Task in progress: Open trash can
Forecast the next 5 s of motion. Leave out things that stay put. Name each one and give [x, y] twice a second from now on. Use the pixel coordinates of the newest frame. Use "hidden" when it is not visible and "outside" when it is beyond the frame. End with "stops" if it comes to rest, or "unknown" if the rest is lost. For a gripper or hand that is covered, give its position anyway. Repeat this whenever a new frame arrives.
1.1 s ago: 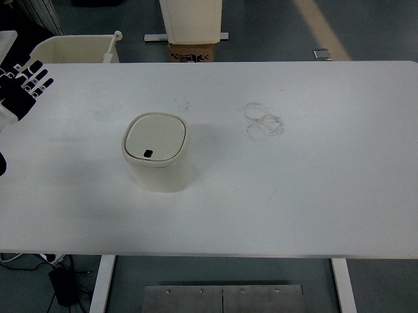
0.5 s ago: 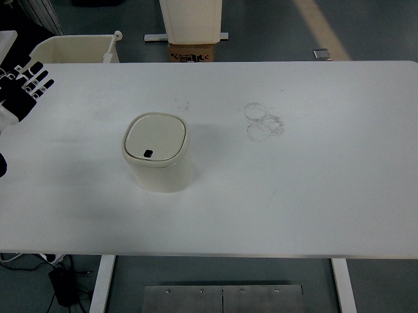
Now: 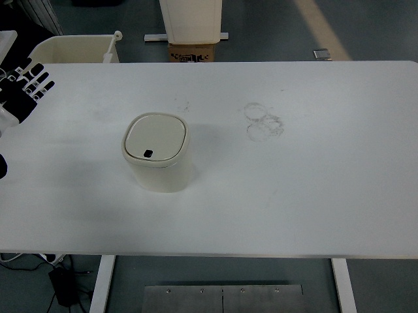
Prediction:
black and white robot hand: [42, 66] [43, 67] [44, 70] [53, 60] [69, 16] [130, 27] [155, 88] [159, 137] [154, 160] [146, 174] [144, 180]

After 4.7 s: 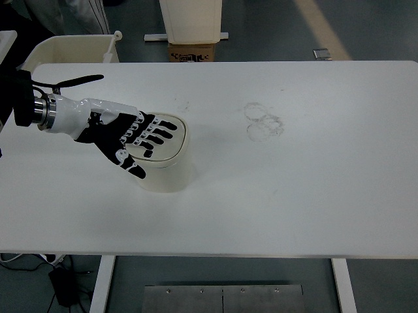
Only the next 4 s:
small cream trash can with hinged lid: [157, 151] [157, 151] [157, 152] [159, 153] [159, 142] stops
black and white robot hand: [144, 177] [144, 181] [143, 183] [142, 166] [139, 100] hidden hidden [26, 21] [35, 50]

